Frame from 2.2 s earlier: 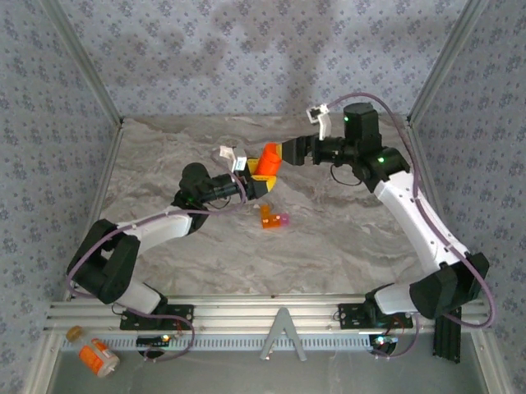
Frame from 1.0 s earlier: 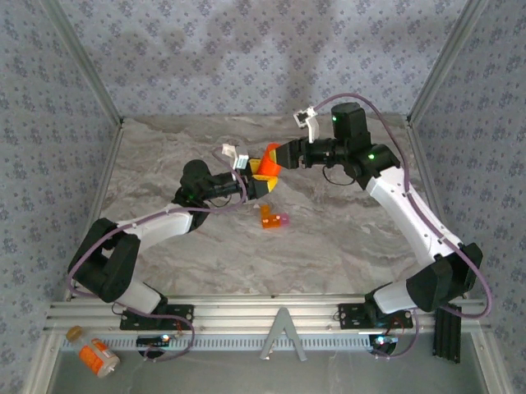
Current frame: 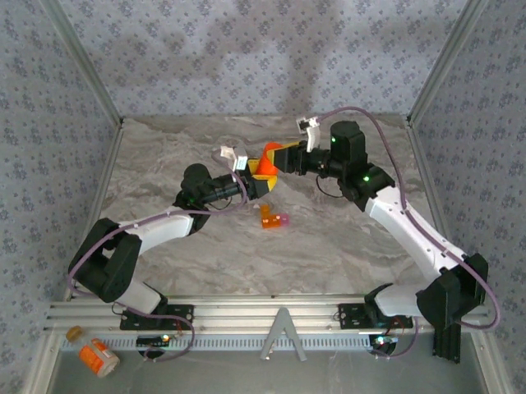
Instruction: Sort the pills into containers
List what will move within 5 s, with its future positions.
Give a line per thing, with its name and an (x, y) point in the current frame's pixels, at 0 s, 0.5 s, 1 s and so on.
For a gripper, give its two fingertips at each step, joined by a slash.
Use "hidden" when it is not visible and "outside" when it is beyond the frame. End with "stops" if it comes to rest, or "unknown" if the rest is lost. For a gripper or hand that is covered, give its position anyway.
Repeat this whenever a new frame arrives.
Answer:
orange bottle cap: (274, 149) (274, 148) (274, 147) (275, 146) (275, 142) (278, 136) (280, 130) (279, 137) (278, 141) stops
robot's left gripper: (270, 166)/(275, 175) (270, 164)/(275, 174) (272, 165)/(277, 175) (270, 160)/(276, 169) stops
robot's right gripper: (270, 154)/(278, 151) (270, 152)/(277, 149) (274, 153)/(281, 150) (272, 147)/(278, 145) (271, 148)/(280, 143) (275, 141)/(282, 137) (279, 133)/(285, 128) (278, 140)/(284, 136) (275, 145)/(281, 140) stops

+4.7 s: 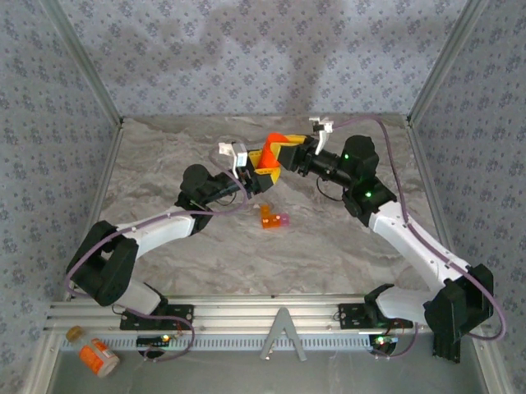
orange pill bottle: (270, 158) (268, 158) (267, 158) (268, 158) (266, 154) (262, 149) (267, 153) stops
orange bottle cap: (276, 140) (275, 141) (274, 142) (274, 142) (272, 135) (265, 134) (271, 138) (275, 141) (274, 139) stops
robot's left gripper: (273, 156)/(279, 168) (270, 157)/(277, 167) (265, 156)/(277, 166) (264, 155)/(276, 163) (264, 149)/(277, 158) (262, 147)/(272, 157) (272, 155)/(278, 165) (274, 157)/(279, 167) (274, 156)/(279, 166) stops
robot's right gripper: (273, 146)/(280, 142) (271, 147)/(279, 144) (268, 145)/(278, 145) (267, 143)/(277, 144) (263, 146)/(285, 147) (292, 134)/(311, 130) (273, 142)/(287, 134) (270, 144)/(280, 138) (272, 142)/(276, 139) (268, 143)/(274, 139) (265, 143)/(273, 139)

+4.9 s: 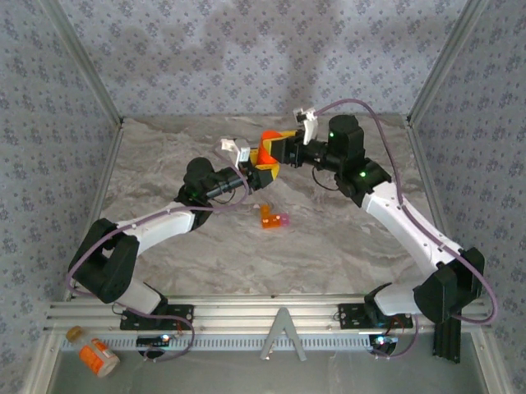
orange pill bottle: (267, 154) (264, 153) (265, 157) (266, 162) (266, 163) (264, 158) (263, 153) (263, 149) (264, 150) (270, 164) (271, 163)
robot's left gripper: (271, 155)/(278, 164) (265, 150)/(277, 159) (265, 157)/(276, 166) (270, 165)/(278, 176) (269, 162)/(277, 172) (266, 156)/(276, 165) (268, 157)/(278, 166) (268, 146)/(279, 155) (267, 150)/(274, 160) (277, 167)/(279, 178) (278, 166)/(280, 177)
robot's right gripper: (266, 144)/(273, 140) (259, 141)/(268, 139) (261, 147)/(270, 144) (267, 155)/(272, 150) (264, 153)/(271, 148) (260, 145)/(269, 142) (265, 146)/(274, 143) (271, 151)/(291, 146) (297, 139)/(315, 135) (276, 143)/(289, 138) (266, 154)/(278, 148)

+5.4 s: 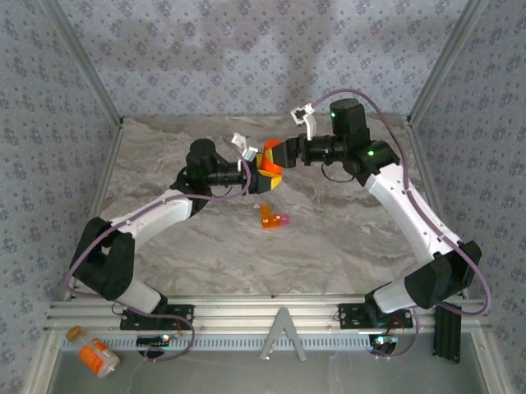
orange pill bottle: (271, 163) (271, 162) (271, 160) (272, 159) (271, 160) (270, 159) (271, 153) (272, 148) (267, 147) (271, 152) (272, 152)
orange bottle cap: (274, 147) (274, 147) (273, 145) (274, 144) (274, 146) (273, 144) (275, 138) (276, 132) (270, 132) (274, 137) (275, 138)
robot's left gripper: (278, 166)/(281, 177) (278, 166)/(281, 177) (278, 163)/(284, 173) (276, 162)/(284, 171) (275, 165)/(283, 176) (268, 162)/(277, 172) (266, 156)/(277, 166) (272, 146)/(281, 156) (272, 149)/(278, 160) (277, 155)/(281, 166) (277, 156)/(282, 166)
robot's right gripper: (267, 154)/(278, 149) (270, 152)/(277, 149) (266, 151)/(276, 148) (266, 150)/(276, 147) (269, 153)/(278, 151) (267, 150)/(277, 151) (266, 143)/(280, 146) (281, 140)/(301, 145) (284, 141)/(299, 136) (272, 141)/(285, 136) (273, 139)/(281, 135)

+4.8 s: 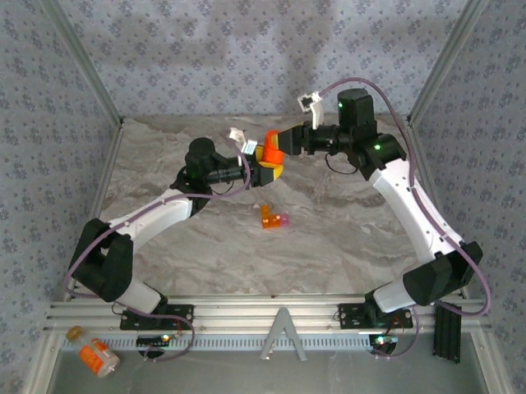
robot's right gripper: (273, 139)/(282, 135) (272, 138)/(281, 136) (272, 135)/(286, 137) (292, 128)/(309, 125) (271, 140)/(283, 134) (273, 139)/(280, 135) (270, 135)/(280, 135) (277, 132)/(294, 135) (297, 130)/(313, 127) (274, 147)/(286, 139) (273, 148)/(280, 144)

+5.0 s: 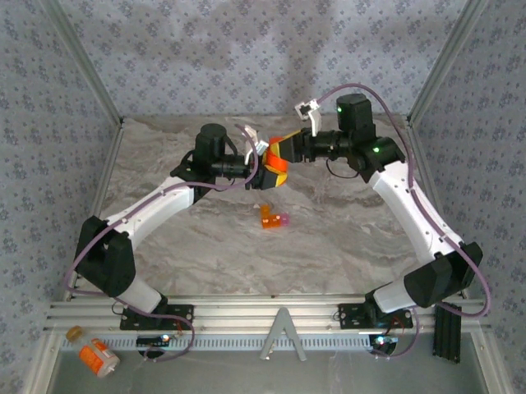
orange pill bottle: (276, 160) (276, 158) (276, 149) (276, 155) (277, 157) (277, 157) (277, 153) (277, 155) stops
robot's left gripper: (283, 164)/(286, 175) (279, 160)/(286, 169) (277, 153)/(286, 161) (282, 160)/(285, 170) (283, 162)/(286, 173) (282, 162)/(287, 171) (280, 157)/(288, 165) (280, 154)/(286, 163) (283, 162)/(287, 173) stops
robot's right gripper: (273, 148)/(280, 144) (271, 145)/(282, 143) (287, 141)/(306, 136) (284, 141)/(296, 134) (274, 145)/(282, 140) (274, 145)/(282, 141) (272, 138)/(282, 136) (295, 139)/(311, 134) (283, 141)/(295, 136) (278, 146)/(287, 142) (278, 147)/(286, 144)

